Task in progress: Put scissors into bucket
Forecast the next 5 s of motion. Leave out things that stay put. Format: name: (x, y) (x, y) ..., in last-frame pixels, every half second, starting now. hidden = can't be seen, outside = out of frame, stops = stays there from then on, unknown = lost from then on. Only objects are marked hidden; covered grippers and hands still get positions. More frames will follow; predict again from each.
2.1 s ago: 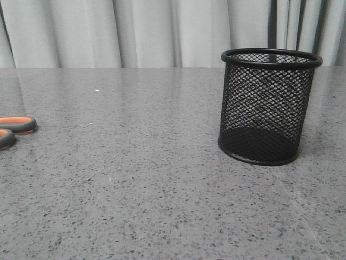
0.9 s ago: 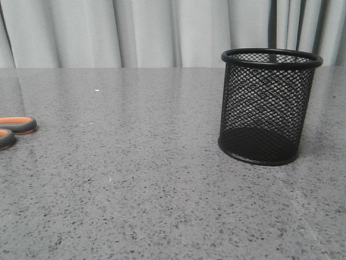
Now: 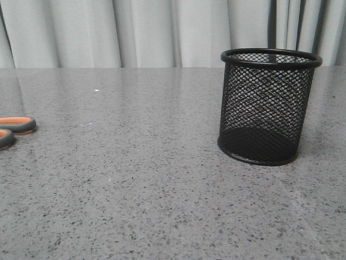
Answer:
gray and orange scissors: (13, 129) (13, 129) (13, 129) (13, 129) (13, 129) (13, 129) (13, 129) (13, 129) (13, 129) (16, 129) (16, 80)

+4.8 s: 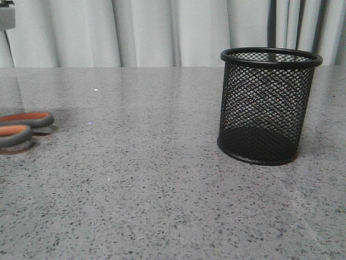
gray and orange scissors: (22, 127) (6, 10) hidden hidden hidden hidden hidden hidden (300, 27) (294, 40) (290, 48)
black mesh bucket: (266, 105) (266, 105) (266, 105) (266, 105) (266, 105) (266, 105) (266, 105) (266, 105) (265, 105) (260, 105) (256, 104)

